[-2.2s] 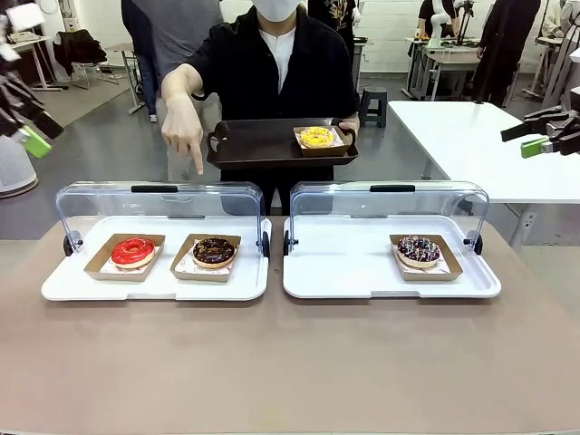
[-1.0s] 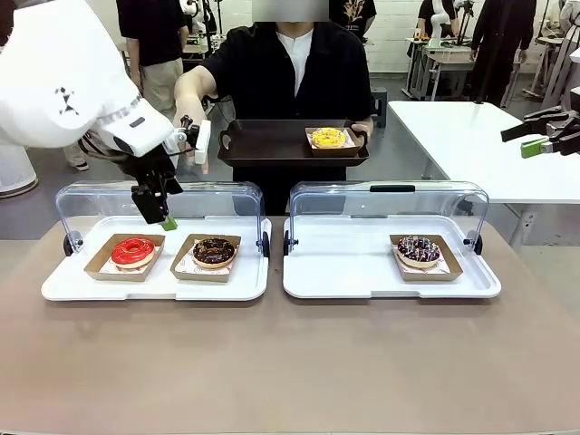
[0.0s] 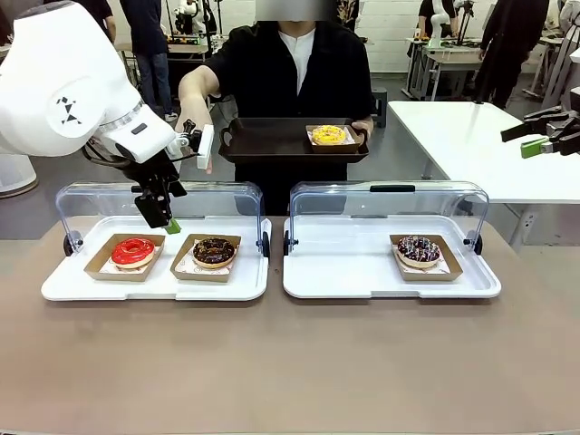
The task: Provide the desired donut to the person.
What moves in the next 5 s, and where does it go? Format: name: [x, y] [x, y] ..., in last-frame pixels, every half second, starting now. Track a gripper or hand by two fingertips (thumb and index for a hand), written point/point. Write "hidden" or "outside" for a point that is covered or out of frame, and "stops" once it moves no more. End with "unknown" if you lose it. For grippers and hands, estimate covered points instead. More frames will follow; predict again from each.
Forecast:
chocolate donut with yellow sprinkles in paper box: [208, 256] [208, 256] [208, 256] [208, 256] [208, 256] [208, 256] [208, 256] [207, 256] [205, 253] [202, 251] [170, 213]
hand on the left: [203, 149]/[209, 173] [204, 148]/[211, 172] [204, 147]/[211, 171] [203, 147]/[210, 171] [202, 147]/[210, 171] [202, 147]/[209, 171] [201, 147]/[207, 172] [200, 146]/[206, 171] [199, 144]/[204, 168] [198, 141]/[202, 166] [212, 131]/[210, 152]
robot's left gripper: [175, 231]/[182, 197] [175, 255]/[188, 225] [178, 269]/[194, 242] [177, 279]/[193, 252] [174, 283]/[189, 256] [173, 282]/[187, 255] [178, 286]/[184, 272] [181, 282]/[183, 277] [180, 277]/[180, 275] [172, 267]/[172, 266] [127, 251]/[127, 251]

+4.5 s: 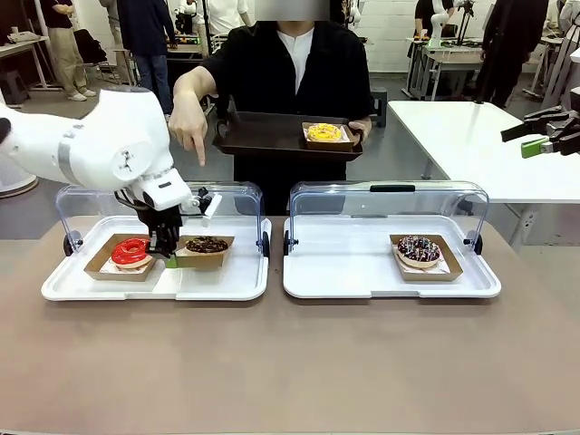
chocolate donut with yellow sprinkles in paper box: [202, 251] [170, 213] [148, 173] [163, 135] [165, 135] [166, 136] [179, 133] [208, 125] [228, 131] [236, 142] [239, 150]
dark serving tray with handles: [288, 136] [290, 138] [291, 141] [290, 142] [287, 145] [278, 157] [276, 160] [276, 158] stops
yellow donut in paper box: [326, 136] [328, 138] [329, 140] [328, 140] [329, 142] [326, 155] [325, 159] [326, 157] stops
hand on the left: [198, 141]/[202, 166] [212, 131]/[210, 152] [224, 123]/[218, 142] [229, 126]/[223, 143] [225, 130]/[218, 145] [211, 139]/[203, 150] [207, 141]/[198, 153] [207, 139]/[198, 152] [206, 138]/[197, 150] stops
robot's left gripper: [172, 267]/[172, 266] [127, 251]/[127, 251] [104, 176]/[105, 176] [129, 147]/[129, 147] [128, 148]/[128, 148] [128, 148]/[128, 148] [139, 143]/[139, 142] [175, 128]/[175, 128] [196, 139]/[196, 139] [208, 151]/[208, 150] [211, 157]/[215, 152]

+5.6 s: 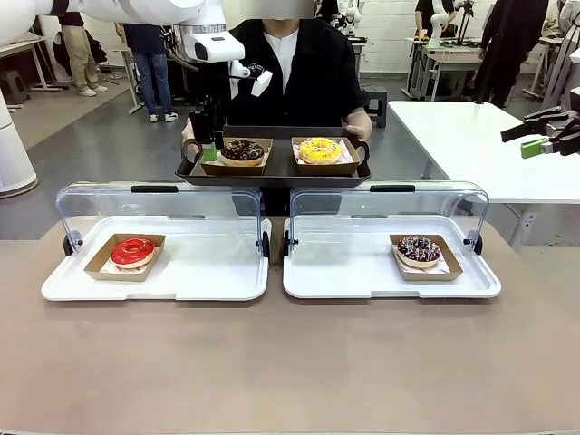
chocolate donut with yellow sprinkles in paper box: [239, 156] [237, 157] [235, 156] [232, 151] [239, 143] [287, 131] [365, 124] [432, 125] [474, 132] [504, 143] [515, 153]
dark serving tray with handles: [274, 157] [272, 158] [270, 158] [267, 153] [273, 147] [316, 135] [380, 125] [429, 122] [461, 128] [486, 139] [497, 149]
yellow donut in paper box: [323, 155] [321, 156] [319, 155] [316, 150] [321, 144] [356, 130] [409, 116] [443, 112] [461, 118] [477, 128] [485, 137]
hand on the left: [201, 138]/[194, 152] [198, 138]/[192, 153] [196, 138]/[190, 152] [198, 137]/[187, 150] [205, 130]/[195, 145] [245, 125]/[240, 137] [316, 122]/[320, 133] [392, 132]/[392, 138] [449, 142]/[441, 150] [492, 154]/[486, 162] [506, 163]/[500, 171]
hand on the right: [347, 129]/[361, 140] [345, 129]/[358, 140] [342, 128]/[355, 140] [340, 125]/[354, 138] [340, 123]/[353, 136] [362, 118]/[374, 123] [392, 102]/[402, 105] [413, 99]/[415, 104] [431, 110]/[420, 116] [446, 122]/[436, 126] [454, 129]/[444, 133]
robot's left gripper: [212, 160]/[219, 150] [208, 158]/[220, 143] [201, 144]/[215, 129] [135, 122]/[156, 104] [52, 136]/[71, 122] [7, 152]/[37, 140] stops

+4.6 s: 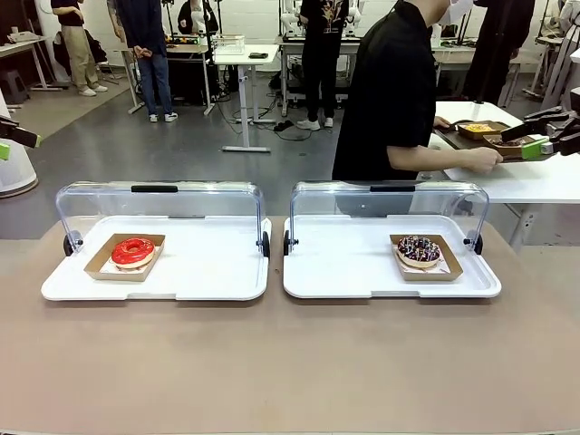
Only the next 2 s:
chocolate donut with yellow sprinkles in paper box: [510, 145] [515, 155] stops
dark serving tray with handles: [491, 141] [497, 150] stops
yellow donut in paper box: [480, 130] [486, 139] stops
hand on the left: [500, 156]/[495, 164] [507, 165]/[501, 173] stops

